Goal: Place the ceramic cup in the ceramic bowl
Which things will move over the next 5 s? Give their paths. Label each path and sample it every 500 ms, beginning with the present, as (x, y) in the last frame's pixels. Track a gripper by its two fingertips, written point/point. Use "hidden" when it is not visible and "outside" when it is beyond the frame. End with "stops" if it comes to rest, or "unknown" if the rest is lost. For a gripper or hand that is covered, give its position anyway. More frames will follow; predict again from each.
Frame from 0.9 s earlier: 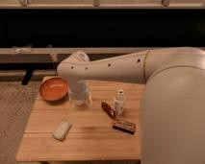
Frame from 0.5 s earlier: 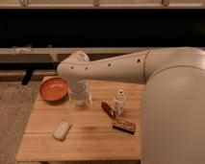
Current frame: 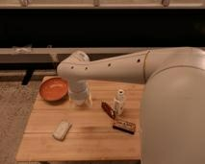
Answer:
white ceramic cup: (79, 95) (79, 95) (79, 95) (79, 95) (80, 94) (81, 93) (83, 93) (82, 92) (81, 92) (80, 91) (68, 83)
robot's right gripper: (72, 108)/(92, 106) (72, 108)/(92, 106) (72, 108)/(92, 106) (72, 103)/(91, 101) (79, 88)/(96, 87) (79, 86)/(95, 85) (78, 88)/(94, 88) (78, 89)/(94, 89) (83, 92)/(93, 91) (87, 91)/(88, 91) (76, 83)/(77, 83)

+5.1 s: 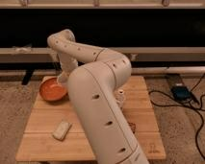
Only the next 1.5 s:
white ceramic cup: (65, 82) (55, 79) (53, 83) (58, 82)
robot's right gripper: (73, 82)/(74, 81) (60, 79)/(66, 77) (51, 84)/(68, 79) (48, 82)/(68, 77)

